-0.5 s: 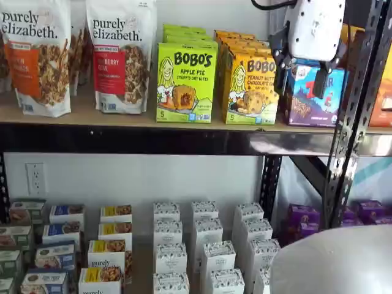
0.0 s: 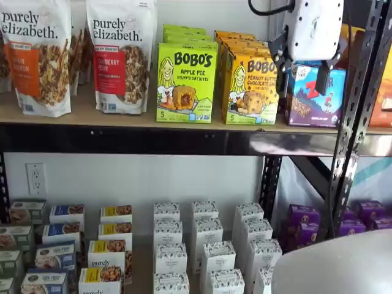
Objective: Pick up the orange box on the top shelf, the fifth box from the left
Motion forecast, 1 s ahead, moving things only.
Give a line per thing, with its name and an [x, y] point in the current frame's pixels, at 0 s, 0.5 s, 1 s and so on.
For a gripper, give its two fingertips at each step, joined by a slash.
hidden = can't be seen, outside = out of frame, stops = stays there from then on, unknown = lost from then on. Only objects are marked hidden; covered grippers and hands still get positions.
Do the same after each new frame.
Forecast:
robot gripper: [282, 96]/[321, 95] [276, 91]/[314, 87] [271, 85]/[308, 77]

